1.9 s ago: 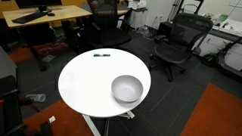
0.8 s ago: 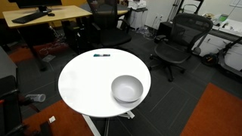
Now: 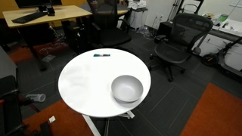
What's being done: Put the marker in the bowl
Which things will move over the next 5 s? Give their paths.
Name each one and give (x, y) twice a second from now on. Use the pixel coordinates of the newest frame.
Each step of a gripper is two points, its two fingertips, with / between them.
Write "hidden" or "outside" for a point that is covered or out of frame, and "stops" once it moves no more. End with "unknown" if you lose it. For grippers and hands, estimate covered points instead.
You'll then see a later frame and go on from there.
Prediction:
gripper: (53, 12)/(51, 4) (66, 18)/(66, 10) (74, 24)/(76, 17) (81, 32)/(83, 25) (89, 38)/(91, 32) (95, 44)/(96, 38) (98, 49)/(97, 42) (101, 52)/(100, 45) (103, 54)/(102, 48) (102, 56)/(102, 50) (101, 58)/(100, 53)

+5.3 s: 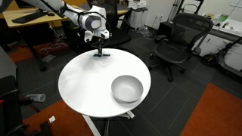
teal marker: (102, 55) (102, 53) (107, 47) (110, 42) (112, 40) (114, 42) (116, 49) (119, 61) (121, 69) (121, 79) (127, 84)
gripper: (100, 56)/(100, 54) (100, 55)/(100, 54) (105, 49)/(105, 48) (110, 40)/(110, 39) (110, 40)/(110, 38) (111, 43)/(112, 41) (112, 52)/(113, 49) (115, 63)/(117, 61) (116, 70)/(118, 68) (116, 79)/(118, 76) (122, 81)/(125, 78)

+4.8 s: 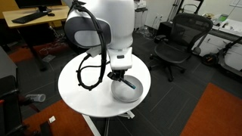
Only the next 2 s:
teal marker: (125, 81) (129, 88) (125, 91) stops
gripper: (119, 81)/(122, 78) (125, 81)/(129, 77) (123, 81)/(133, 71) (117, 71)/(128, 59) (102, 59)/(116, 46)

